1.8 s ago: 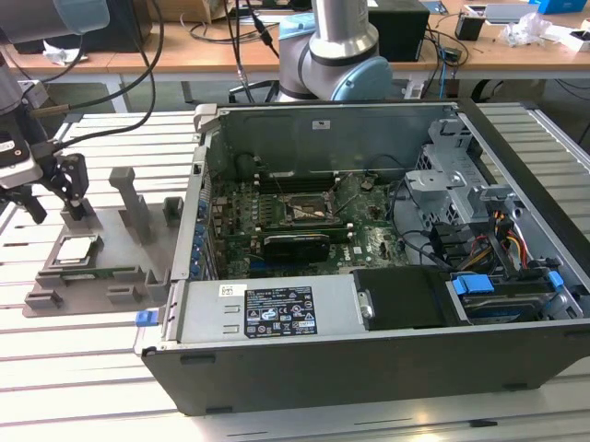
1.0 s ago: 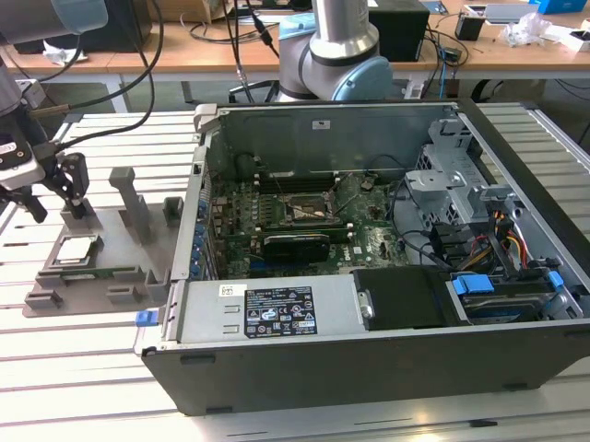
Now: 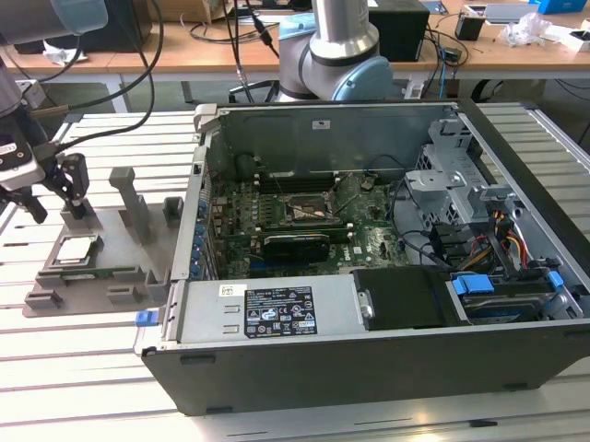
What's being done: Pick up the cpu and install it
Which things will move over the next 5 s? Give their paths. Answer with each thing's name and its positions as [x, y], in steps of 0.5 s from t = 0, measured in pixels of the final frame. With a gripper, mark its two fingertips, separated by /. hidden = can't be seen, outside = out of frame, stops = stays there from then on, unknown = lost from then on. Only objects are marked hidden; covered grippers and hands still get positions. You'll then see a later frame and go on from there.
gripper: [83, 214]/[48, 216] [83, 216]/[49, 218] [84, 217]/[49, 219] [85, 218]/[50, 221] [85, 220]/[51, 222] [86, 222]/[52, 225] [86, 226]/[52, 228] [88, 229]/[54, 231] [90, 233]/[56, 236] [91, 239]/[57, 241] [93, 241]/[60, 244]

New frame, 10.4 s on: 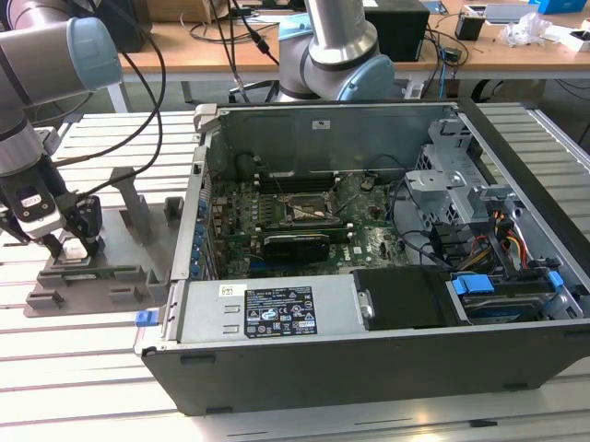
silver square CPU: [76, 250] [71, 245] [67, 239] [63, 233] [59, 227] [55, 221] [50, 214] [46, 207] [41, 201] [34, 192] [28, 183]
gripper: [95, 249]/[66, 252] [92, 245]/[62, 247] [88, 238]/[58, 241] [84, 232]/[53, 234] [81, 226]/[49, 228] [77, 220]/[45, 223] [74, 214]/[41, 217] [70, 208]/[36, 211] [66, 201]/[31, 204] [59, 191]/[24, 194] [54, 183]/[18, 186]

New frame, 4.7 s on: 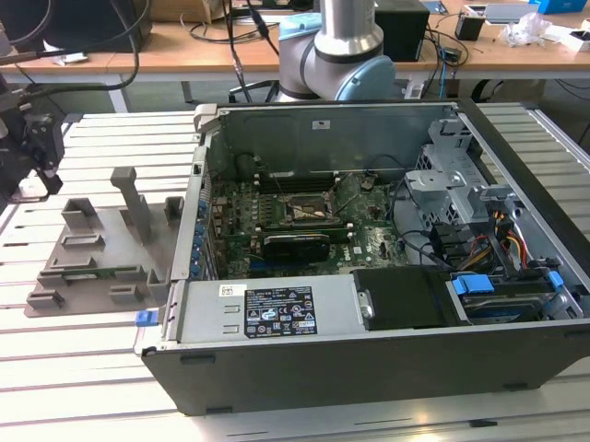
silver square CPU: [31, 189] [26, 180] [20, 170] [14, 160] [7, 150] [4, 143] [0, 135] [14, 135] [28, 135] [45, 134] [69, 133]
gripper: [58, 188]/[22, 191] [52, 179]/[16, 182] [47, 170]/[9, 173] [40, 160]/[2, 162] [34, 150]/outside [29, 141]/outside [25, 136]/outside [26, 135]/outside [47, 135]/[7, 138] [71, 135]/[31, 137] [99, 134]/[59, 137]

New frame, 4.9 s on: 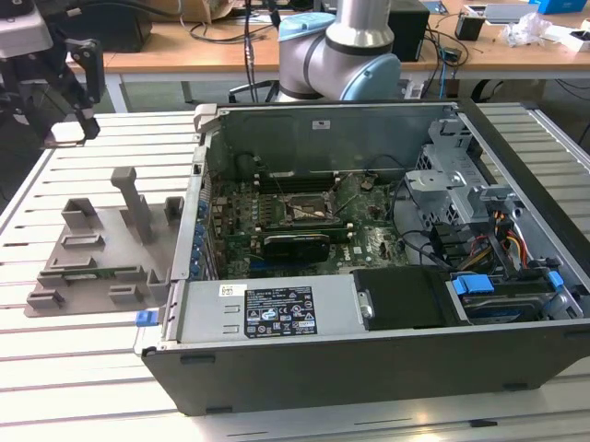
silver square CPU: [67, 134] [77, 133] [95, 131] [112, 131] [132, 130] [147, 131] [161, 132] [175, 136] [194, 140] [213, 143] [222, 144]
gripper: [95, 134]/[55, 137] [109, 134]/[69, 137] [122, 134]/[83, 136] [138, 133]/[99, 136] [160, 133]/[121, 136] [172, 133]/[133, 136] [188, 135]/[149, 138] [199, 138]/[161, 141] [218, 142]/[181, 145] [235, 146]/[199, 148] [248, 148]/[212, 150]

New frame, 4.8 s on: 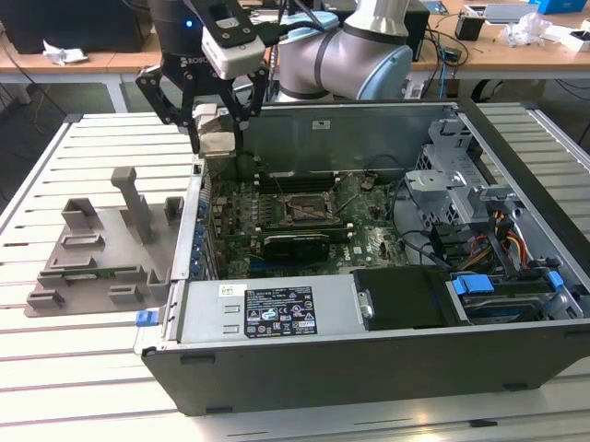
silver square CPU: [218, 144] [230, 145] [244, 148] [261, 152] [273, 154] [282, 155] [292, 152] [301, 151] [308, 153] [313, 156] [316, 158]
gripper: [244, 147]/[208, 150] [256, 149]/[221, 152] [268, 151]/[233, 154] [281, 154]/[246, 156] [298, 160]/[264, 162] [305, 158]/[272, 160] [313, 155]/[281, 157] [322, 154]/[291, 157] [328, 156]/[297, 159] [333, 160]/[303, 162] [339, 165]/[309, 167]

